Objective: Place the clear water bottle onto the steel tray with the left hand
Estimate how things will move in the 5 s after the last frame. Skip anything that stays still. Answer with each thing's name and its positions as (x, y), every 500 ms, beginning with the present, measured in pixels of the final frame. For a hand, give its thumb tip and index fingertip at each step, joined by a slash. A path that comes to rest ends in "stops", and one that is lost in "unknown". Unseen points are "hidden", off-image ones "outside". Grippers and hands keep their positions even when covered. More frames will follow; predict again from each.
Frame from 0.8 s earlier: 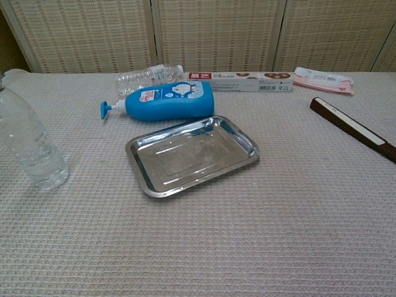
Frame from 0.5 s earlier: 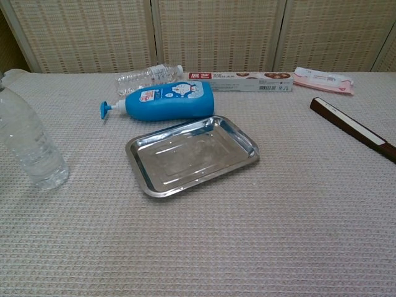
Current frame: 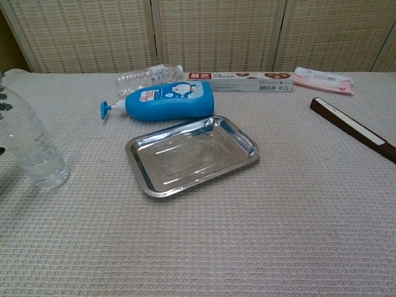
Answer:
clear water bottle with white and green cap: (27, 134) (32, 127) (31, 121) (28, 112) (17, 100) (9, 90) (21, 75) (12, 85) (5, 75) (3, 84) (38, 83)
left five-fingered robot hand: (4, 150)/(7, 96) (40, 147)/(34, 94) (42, 139)/(37, 95) (40, 128)/(37, 93) (25, 113)/(18, 76) (14, 101)/(5, 62) (25, 84)/(13, 42) (19, 99)/(9, 61) (12, 88)/(3, 51) (3, 90)/(1, 54) (48, 98)/(48, 59)

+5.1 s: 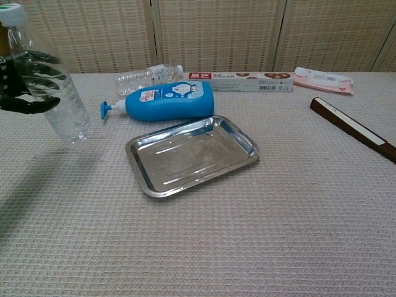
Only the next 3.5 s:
clear water bottle with white and green cap: (48, 82) (140, 90) (158, 103) (164, 107) (166, 106) (166, 105) (159, 105) (159, 105)
left five-fingered robot hand: (59, 100)/(59, 61) (147, 111)/(151, 72) (165, 123)/(168, 86) (171, 127)/(174, 91) (171, 129)/(168, 81) (162, 132)/(162, 81) (102, 134)/(107, 79) (1, 147)/(18, 78)

